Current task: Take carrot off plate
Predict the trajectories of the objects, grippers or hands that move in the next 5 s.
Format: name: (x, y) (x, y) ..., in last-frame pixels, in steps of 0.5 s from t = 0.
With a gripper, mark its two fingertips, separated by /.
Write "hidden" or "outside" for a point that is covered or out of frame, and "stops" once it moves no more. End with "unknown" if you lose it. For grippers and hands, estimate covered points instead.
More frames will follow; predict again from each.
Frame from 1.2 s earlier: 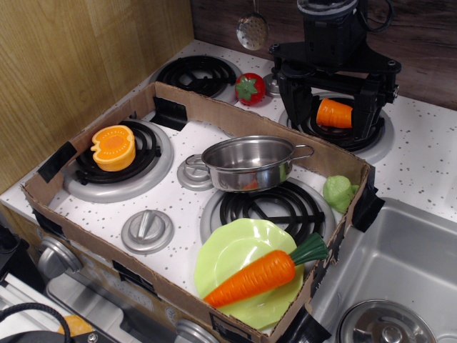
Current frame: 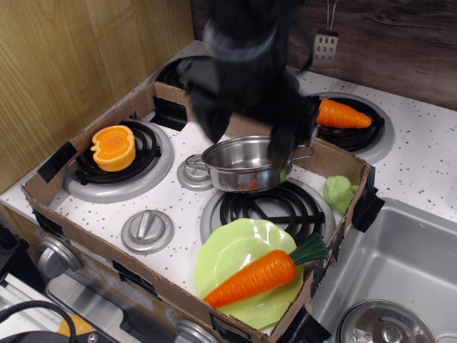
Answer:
orange toy carrot with green top: (263, 272) (263, 272) (263, 272) (262, 271) (261, 270) (254, 251) (247, 232) (216, 197) (175, 165) (141, 172) (123, 188)
black robot gripper: (214, 141)/(278, 167) (221, 204)/(272, 238) (229, 246)/(270, 285) (236, 257)/(274, 296) (244, 267)/(278, 307) (241, 250)/(273, 285) (237, 233)/(267, 263) (205, 199)/(230, 225) (158, 170)/(178, 193) (123, 180)/(138, 203) (102, 192)/(117, 214)

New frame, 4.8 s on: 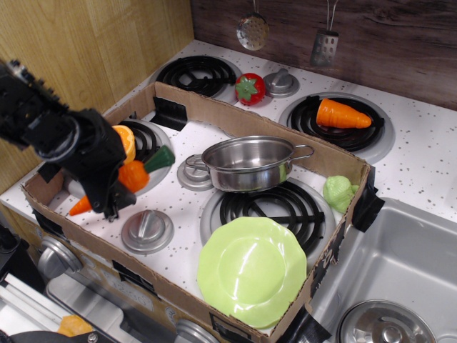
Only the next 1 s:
orange toy carrot with green top: (121, 182) (124, 197) (125, 199)
black robot gripper: (103, 193)/(116, 215) (100, 191)/(118, 213) (106, 168)/(126, 190)

